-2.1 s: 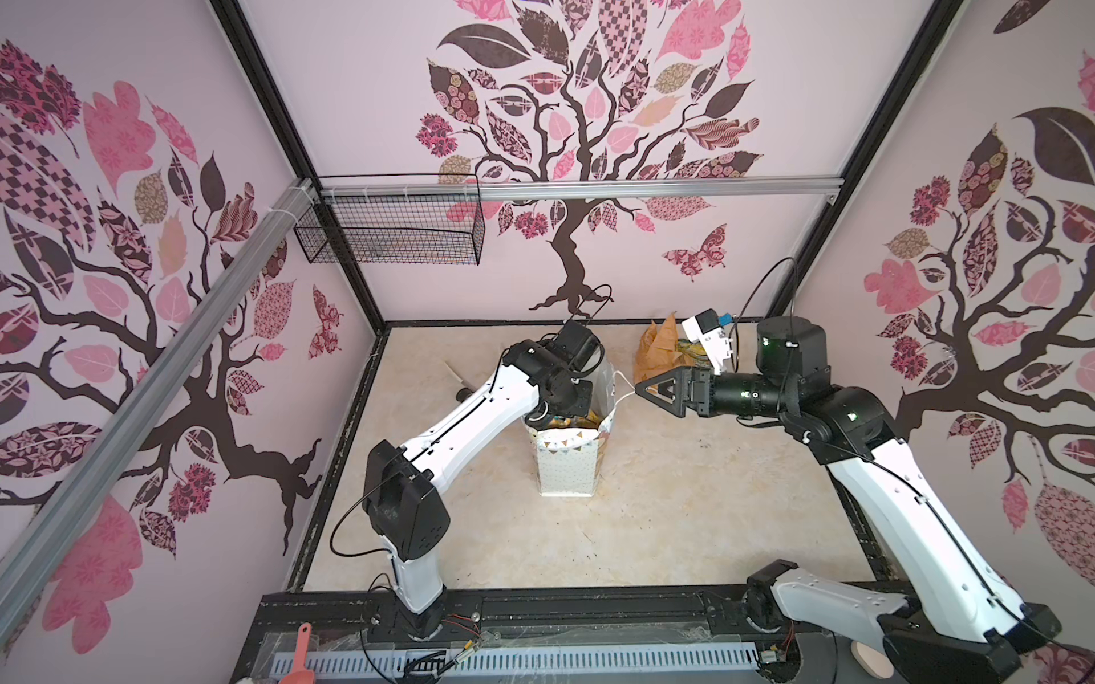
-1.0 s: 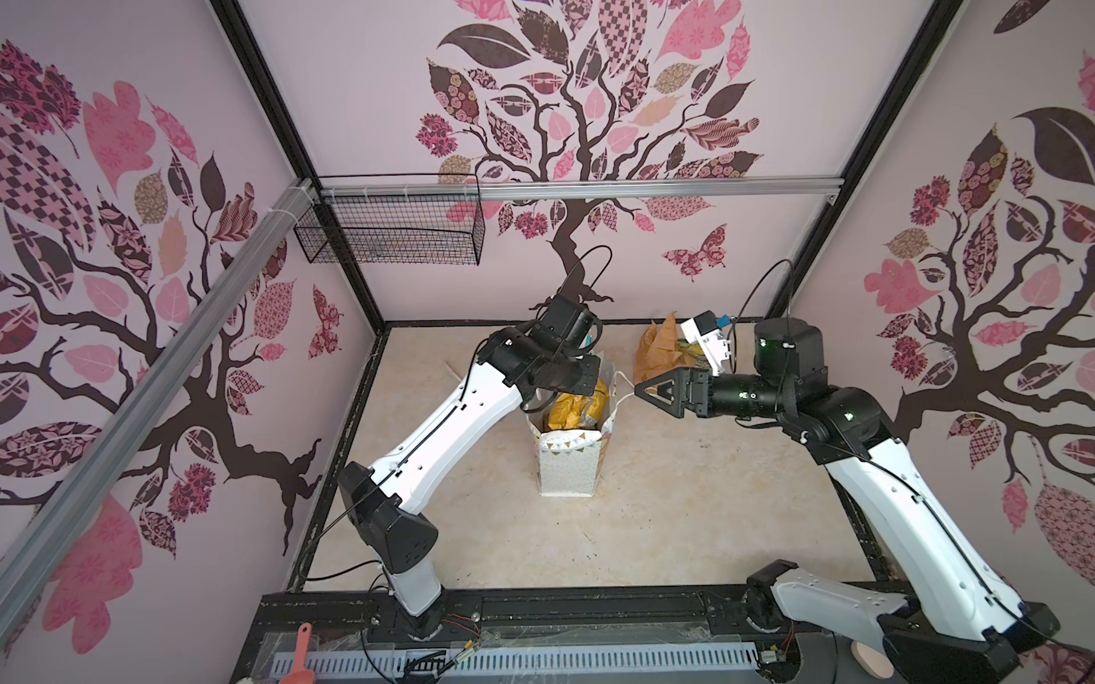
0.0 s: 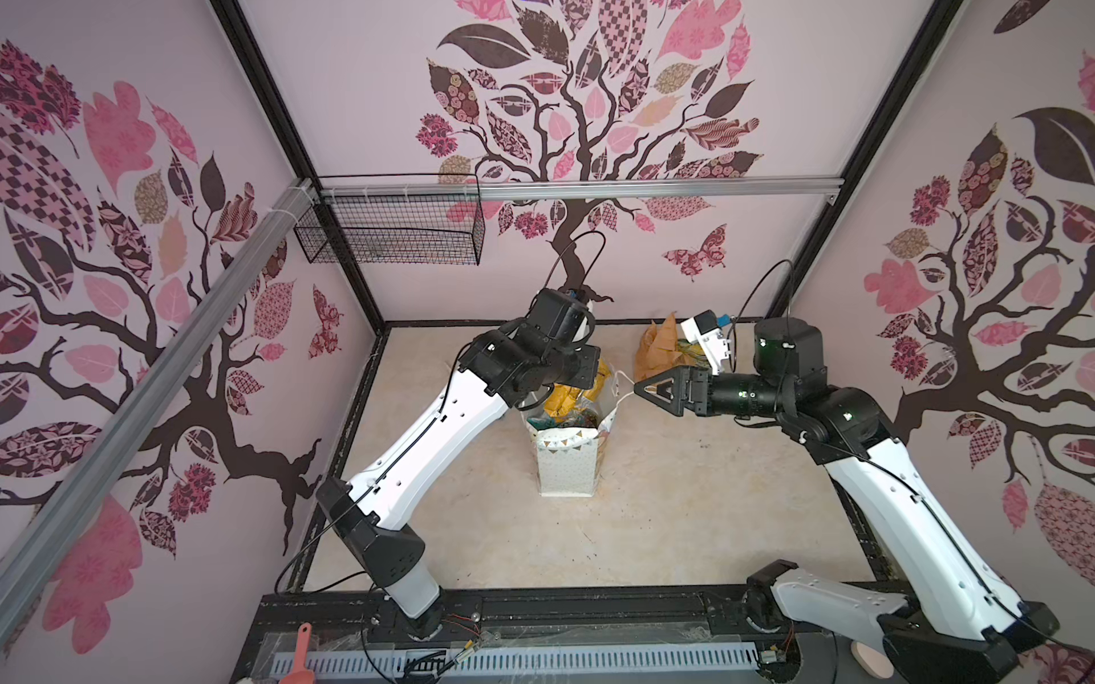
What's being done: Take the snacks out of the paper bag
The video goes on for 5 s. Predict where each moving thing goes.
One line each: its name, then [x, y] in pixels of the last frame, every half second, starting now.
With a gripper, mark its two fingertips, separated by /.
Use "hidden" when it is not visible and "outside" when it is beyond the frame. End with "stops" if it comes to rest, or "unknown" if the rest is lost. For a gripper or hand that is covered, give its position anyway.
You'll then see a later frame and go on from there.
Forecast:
yellow snack bag: [577, 390] [595, 369] [613, 348] [626, 334] [627, 334] [626, 329] [628, 313] [641, 274] [658, 267] [659, 315] [653, 378]
robot's left gripper: [587, 361]/[588, 362] [592, 332]/[594, 332] [607, 316]/[608, 317] [612, 310]/[614, 310] [613, 310]/[615, 310] [608, 310]/[610, 310] [570, 315]/[600, 326] [532, 349]/[575, 402] [528, 391]/[558, 456] [529, 401]/[557, 466] [533, 404]/[560, 469]
robot's right gripper: [635, 388]/[657, 390] [651, 366]/[676, 368] [641, 371]/[655, 369] [637, 359]/[641, 348] [629, 351]/[630, 344] [630, 353]/[630, 351] [635, 340]/[636, 340] [641, 286]/[643, 286] [672, 268]/[673, 270] [670, 318]/[672, 320] [665, 382]/[667, 383]

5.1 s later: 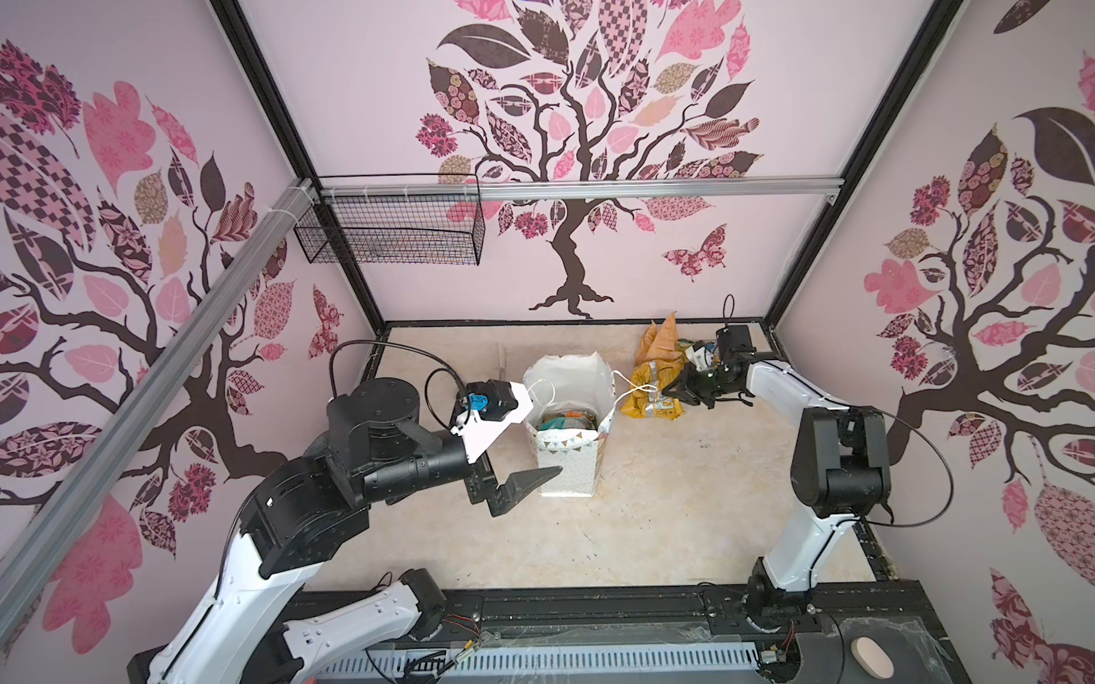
robot's left gripper: [535, 404]/[562, 468] [541, 403]/[568, 466] [551, 400]/[578, 461] [554, 378]/[588, 433] [567, 350]/[610, 388] [563, 340]/[611, 362] [564, 369]/[598, 379] [565, 388]/[595, 397] [561, 408]/[590, 417] [561, 418]/[589, 426] [560, 428]/[588, 436]
robot's right gripper: [664, 392]/[666, 394] [662, 406]/[671, 412] [668, 393]/[691, 406] [676, 350]/[701, 367] [645, 359]/[666, 368] [616, 401]/[634, 401] [624, 413]/[641, 408] stops

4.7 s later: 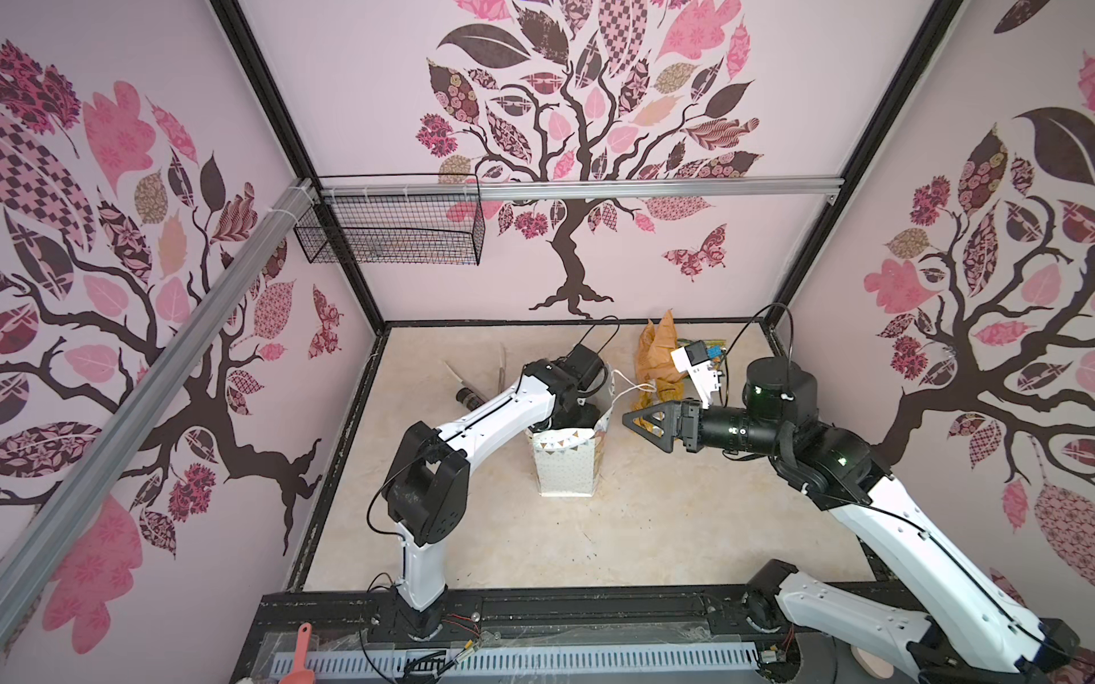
teal snack packet: hidden hidden hidden hidden hidden [570, 421] [568, 410] [571, 397] [596, 390] [611, 389] [615, 388]
robot's left gripper: [561, 423]/[589, 431] [560, 431]/[586, 439] [570, 432]/[576, 434] [570, 433]/[576, 435] [573, 415]/[580, 417] [576, 400]/[584, 402] [577, 380]/[585, 383] [582, 361]/[590, 364] [606, 358]/[614, 363] [621, 367]/[629, 374] [625, 367]/[632, 373]
robot's right gripper: [623, 419]/[643, 415] [626, 420]/[645, 415] [626, 419]/[647, 416] [626, 417]/[651, 416] [628, 416]/[656, 417] [619, 414]/[651, 418] [614, 424]/[647, 428] [631, 404]/[664, 409] [646, 365]/[673, 372] [634, 351]/[653, 358] [634, 352]/[641, 356]

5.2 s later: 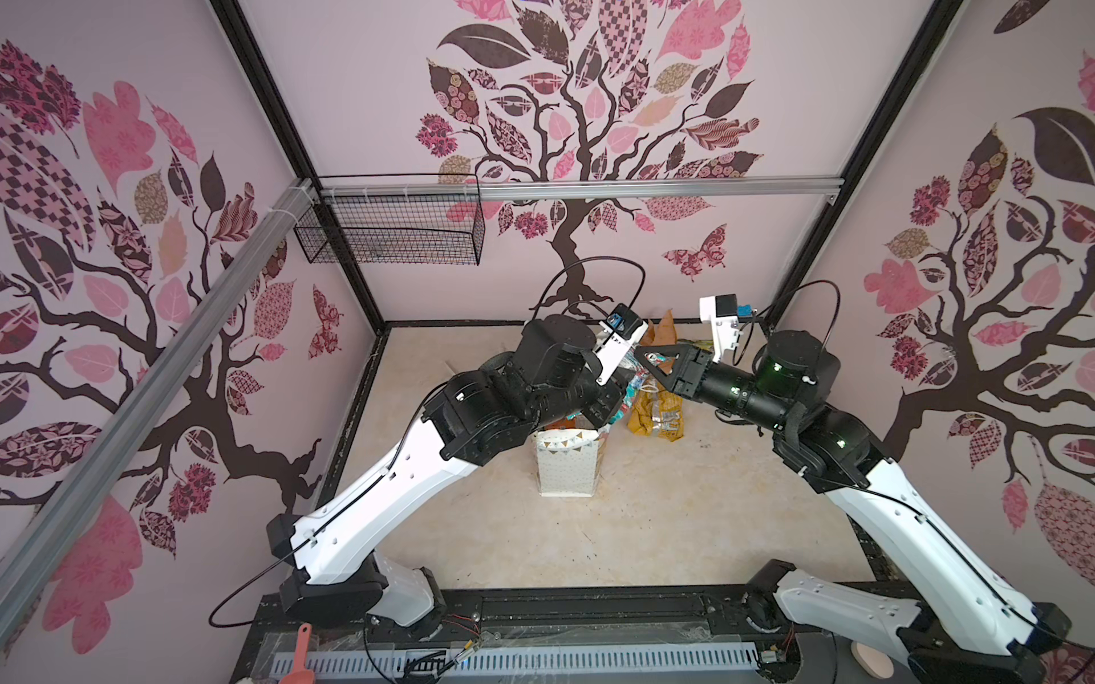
teal snack packet: [616, 388] [618, 387] [617, 366] [642, 331] [688, 327] [728, 364] [720, 384] [709, 397] [700, 407] stops
robot's left gripper: [625, 367]/[632, 373] [620, 367]/[633, 379] [580, 356]/[614, 390] [537, 363]/[584, 413] [524, 373]/[570, 424] [523, 373]/[570, 425] [529, 376]/[573, 428] [536, 373]/[580, 425] [541, 374]/[584, 426] [546, 377]/[590, 425] [539, 370]/[589, 405]
robot's right gripper: [635, 352]/[640, 355] [635, 353]/[639, 355] [629, 340]/[632, 343] [663, 295]/[667, 298] [709, 291]/[713, 294] [756, 343]/[759, 349] [744, 373]/[746, 378] [729, 381]/[730, 386] [721, 400]/[730, 421] [730, 378]/[744, 410] [734, 330]/[745, 357]

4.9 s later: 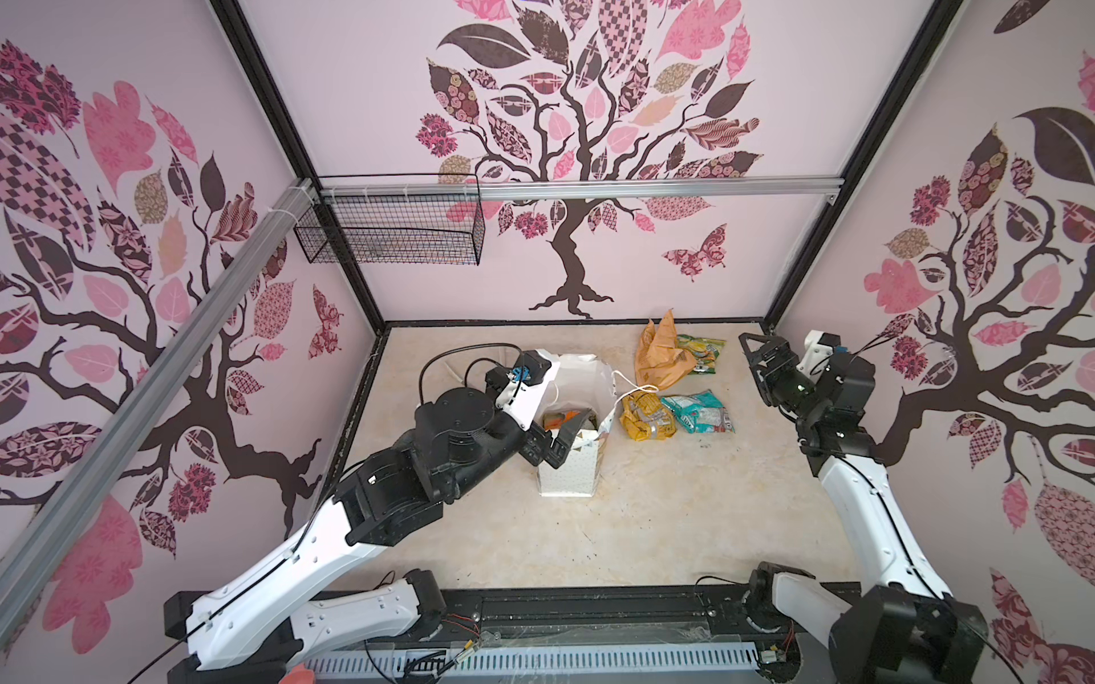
robot's left gripper: [542, 373]/[591, 412] [541, 357]/[595, 386] [551, 340]/[599, 360] [571, 360]/[604, 373] [579, 379]/[601, 387] [574, 402]/[594, 410] [572, 415]/[595, 424] [566, 424]/[595, 437] [562, 438]/[596, 452] [563, 442]/[592, 452] [572, 443]/[576, 444]
robot's right gripper: [741, 335]/[751, 365] [691, 327]/[704, 340] [649, 363]/[665, 360] [645, 387]/[665, 377] stops

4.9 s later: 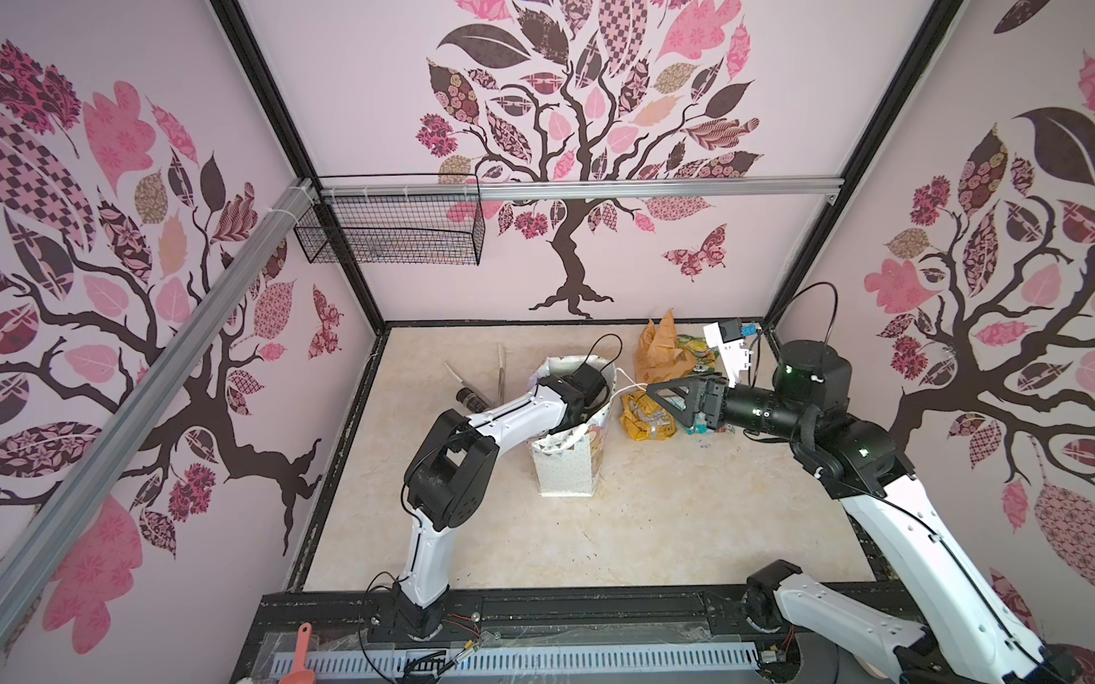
orange snack packet: hidden hidden [578, 410] [578, 401] [577, 396] [578, 385] [590, 358] [608, 342] [641, 355] [654, 348] [655, 346]
robot's left gripper: [571, 443]/[578, 445] [572, 440]/[574, 441] [574, 426]/[576, 427] [577, 409]/[579, 410] [576, 401]/[578, 402] [579, 387]/[581, 388] [582, 376]/[584, 377] [593, 358]/[595, 360] [625, 376]/[627, 378] stops
robot's right gripper: [647, 389]/[668, 385] [647, 390]/[668, 386] [646, 389]/[668, 387] [646, 390]/[668, 388] [646, 391]/[668, 389] [646, 391]/[668, 390] [646, 391]/[668, 390] [649, 384]/[672, 385] [667, 349]/[685, 354] [663, 346]/[675, 352] [660, 350]/[664, 353]

